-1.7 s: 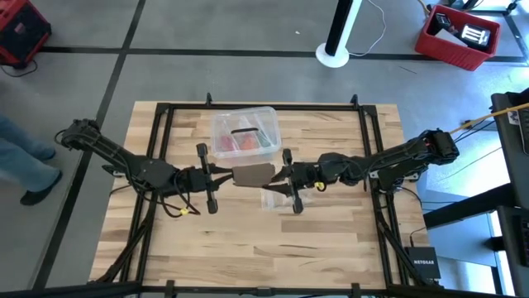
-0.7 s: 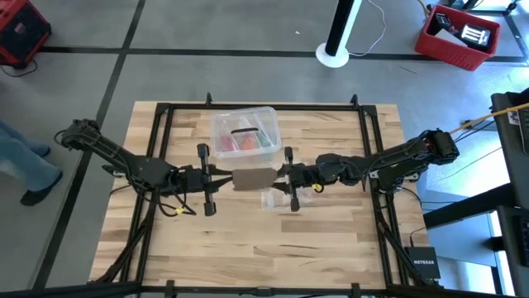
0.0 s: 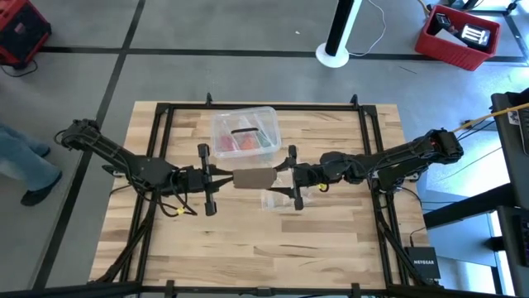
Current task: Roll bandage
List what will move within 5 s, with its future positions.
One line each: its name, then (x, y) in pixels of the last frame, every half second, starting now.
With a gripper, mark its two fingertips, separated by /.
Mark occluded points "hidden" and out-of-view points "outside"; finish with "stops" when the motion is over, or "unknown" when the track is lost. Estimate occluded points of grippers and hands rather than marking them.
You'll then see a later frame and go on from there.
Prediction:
brown bandage: (255, 178) (255, 178) (255, 177) (254, 176) (254, 178) (256, 181) (256, 181) (255, 189) (257, 197) (256, 202) (255, 211)
robot's left gripper: (241, 174)/(241, 174) (241, 174)/(241, 174) (241, 172)/(241, 172) (241, 171)/(241, 171) (241, 174)/(241, 174) (241, 184)/(241, 184) (242, 181)/(242, 181) (244, 186)/(244, 186) (253, 195)/(253, 195) (250, 198)/(250, 198) (247, 210)/(247, 210)
robot's right gripper: (266, 189)/(264, 173) (266, 191)/(264, 176) (267, 195)/(264, 178) (265, 192)/(262, 179) (259, 178)/(259, 177) (259, 167)/(259, 166) (261, 165)/(261, 164) (260, 179)/(260, 178) (265, 197)/(265, 195) (266, 200)/(266, 196) (264, 211)/(260, 196)

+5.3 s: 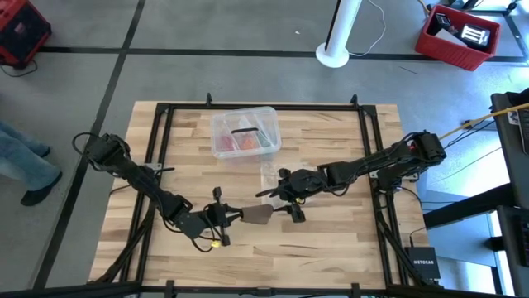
brown bandage: (257, 214) (257, 213) (256, 213) (255, 212) (254, 212) (253, 211) (250, 202) (248, 195) (250, 209) (252, 216) (255, 219)
robot's left gripper: (247, 213)/(247, 213) (247, 212)/(247, 212) (247, 211)/(247, 212) (248, 210)/(248, 211) (249, 208)/(249, 209) (245, 209)/(245, 210) (236, 211)/(236, 212) (240, 202)/(240, 203) (247, 209)/(247, 210) (250, 215)/(250, 216) (253, 220)/(253, 220)
robot's right gripper: (273, 210)/(270, 197) (272, 209)/(269, 198) (272, 209)/(269, 198) (272, 215)/(268, 204) (268, 214)/(265, 206) (265, 208)/(265, 208) (264, 203)/(264, 203) (253, 187)/(253, 187) (259, 207)/(259, 207) (262, 213)/(262, 213) (264, 222)/(262, 215)

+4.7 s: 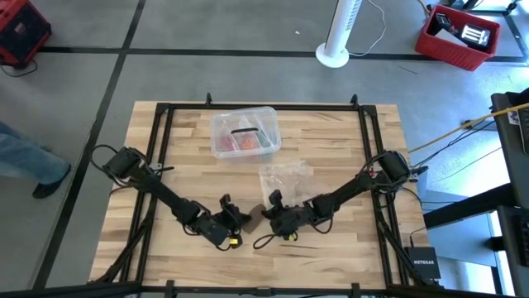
robot's left gripper: (251, 218)/(251, 219) (255, 220)/(256, 221) (252, 222)/(252, 223) (237, 219)/(237, 219) (244, 223)/(244, 224) (239, 219)/(239, 220) stops
robot's right gripper: (263, 215)/(263, 214) (267, 227)/(263, 218) (258, 228)/(254, 218) (257, 228)/(251, 218) (259, 230)/(253, 221) (263, 233)/(256, 224) (273, 241)/(266, 231) (267, 239)/(261, 229) (285, 244)/(278, 234) (273, 242)/(267, 232) (267, 236)/(261, 226)

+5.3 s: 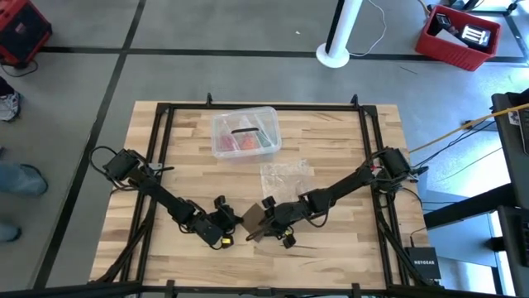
brown bandage: (258, 223) (257, 223) (257, 223) (256, 220) (255, 218) (254, 217) (253, 216) (252, 215) (251, 212) (250, 209) (248, 204)
robot's left gripper: (240, 219)/(240, 219) (240, 219)/(240, 220) (249, 214)/(249, 215) (247, 212)/(247, 213) (245, 209)/(245, 210) (256, 216)/(256, 217) (254, 218)/(254, 219) (252, 214)/(252, 215) (252, 218)/(252, 219) (248, 215)/(248, 216) (244, 202)/(244, 203)
robot's right gripper: (263, 236)/(258, 225) (272, 235)/(267, 225) (272, 239)/(265, 230) (266, 235)/(261, 225) (262, 227)/(257, 217) (257, 223)/(253, 213) (255, 220)/(251, 209) (261, 223)/(256, 212) (254, 217)/(251, 207) (251, 218)/(248, 207) (249, 217)/(246, 206)

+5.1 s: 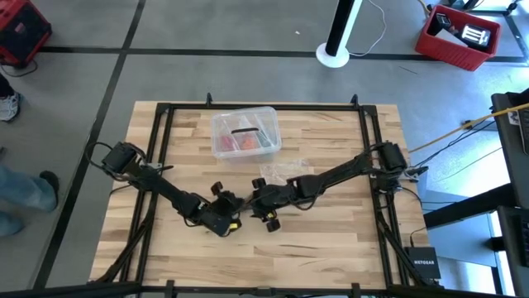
clear plastic bag: (287, 185) (287, 185) (287, 185) (287, 185) (291, 188) (299, 194) (303, 205) (307, 215) (307, 216) (305, 215) (293, 210)
robot's left gripper: (242, 200)/(243, 200) (239, 201)/(239, 202) (240, 202)/(240, 203) (242, 203)/(242, 204) (242, 204)/(242, 205) (250, 210)/(251, 211) (258, 199)/(259, 206) (262, 192)/(263, 201) (266, 193)/(266, 202) (267, 194)/(267, 200) (265, 197)/(265, 198)
robot's right gripper: (250, 216)/(247, 205) (275, 206)/(272, 194) (294, 194)/(293, 183) (278, 218)/(274, 205) (275, 208)/(275, 207) (283, 215)/(283, 215) (302, 218)/(302, 218) (309, 218)/(309, 218) (309, 218)/(309, 218) (308, 218)/(308, 218) (303, 213)/(302, 211)

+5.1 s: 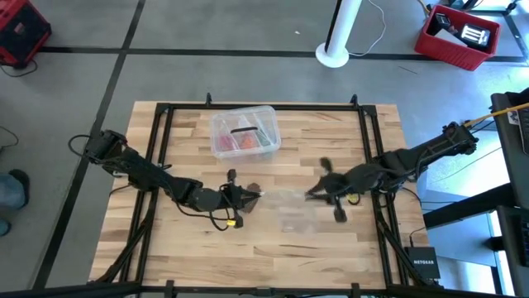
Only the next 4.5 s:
clear plastic bag: (289, 209) (287, 207) (283, 204) (280, 202) (279, 201) (279, 199) (279, 196) (279, 194) stops
robot's right gripper: (305, 200)/(304, 197) (285, 196)/(285, 182) (262, 205)/(259, 193) (257, 201)/(254, 189) (255, 199)/(255, 197) (263, 192)/(263, 190) (286, 182)/(285, 180) (299, 177)/(298, 171) (299, 176)/(296, 162) (283, 208)/(277, 195)

